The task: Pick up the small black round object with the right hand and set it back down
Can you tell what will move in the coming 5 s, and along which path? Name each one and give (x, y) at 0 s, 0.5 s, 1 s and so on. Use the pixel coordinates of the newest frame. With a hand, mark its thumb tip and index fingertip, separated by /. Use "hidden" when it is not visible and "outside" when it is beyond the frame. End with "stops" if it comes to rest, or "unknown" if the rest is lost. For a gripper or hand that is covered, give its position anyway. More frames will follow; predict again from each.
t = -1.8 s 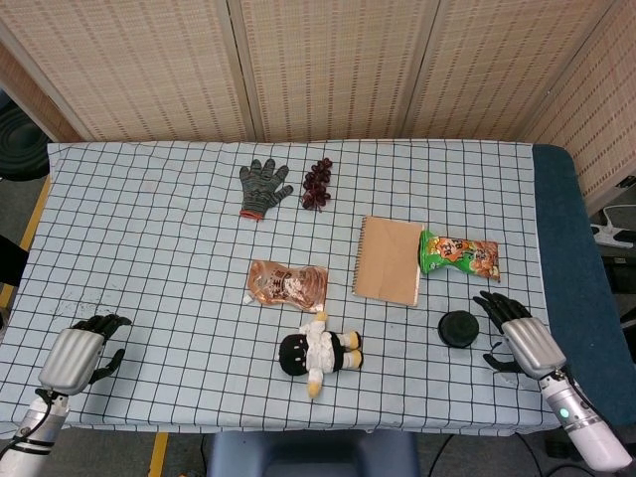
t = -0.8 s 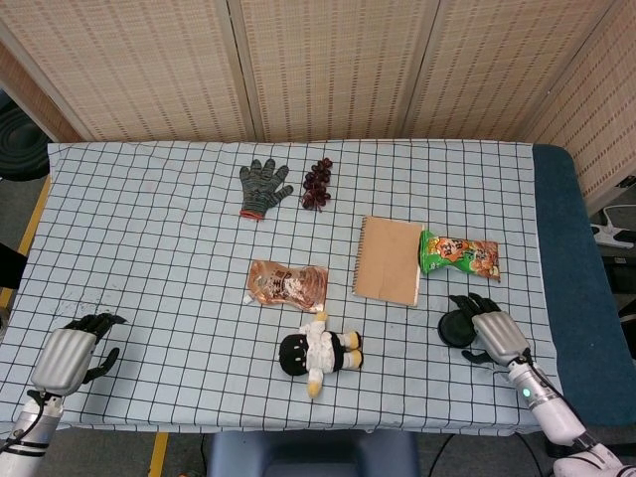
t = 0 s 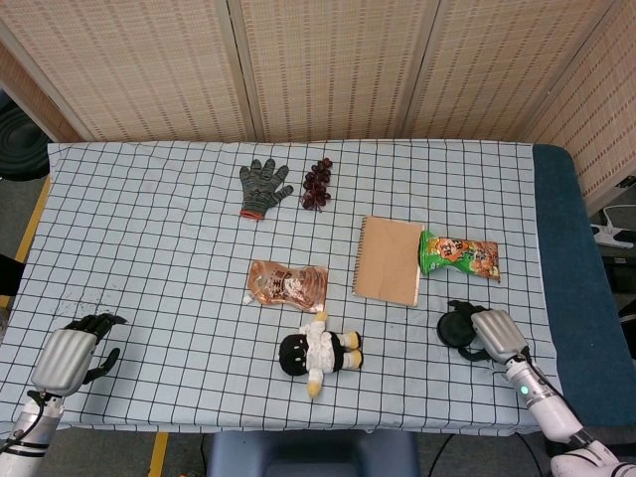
black round dice cup cover: (457, 329) (455, 327) (448, 319) (454, 310) (469, 302) (435, 318) (437, 307) (419, 307) (436, 301) (429, 306) (438, 316)
black round base with dice: (456, 330) (454, 328) (446, 320) (452, 310) (467, 302) (432, 320) (435, 309) (418, 308) (436, 302) (428, 306) (437, 317)
right robot hand: (459, 349)/(448, 303) (457, 347)/(446, 304) (448, 340)/(439, 296) (455, 332)/(443, 288) (474, 324)/(458, 283) (430, 343)/(423, 293) (437, 330)/(427, 286) (424, 328)/(410, 286) (442, 321)/(427, 280) (433, 327)/(420, 285) (442, 337)/(430, 296)

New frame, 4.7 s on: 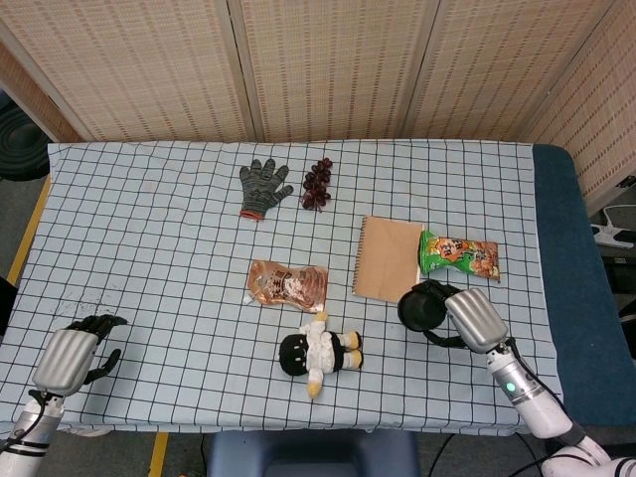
black round dice cup cover: (422, 309) (449, 321) (451, 327) (451, 328) (452, 327) (458, 324) (463, 327) (463, 329) (463, 328) (470, 321) (492, 314)
black round base with dice: (420, 310) (448, 322) (450, 328) (450, 329) (451, 328) (457, 325) (461, 328) stops
right robot hand: (424, 331)/(412, 288) (454, 341)/(441, 301) (460, 347)/(441, 298) (456, 348)/(439, 299) (458, 344)/(445, 307) (463, 340)/(453, 303) (468, 344)/(457, 305) (470, 349)/(457, 307) (471, 347)/(458, 308) (474, 342)/(464, 302) (495, 332)/(488, 291)

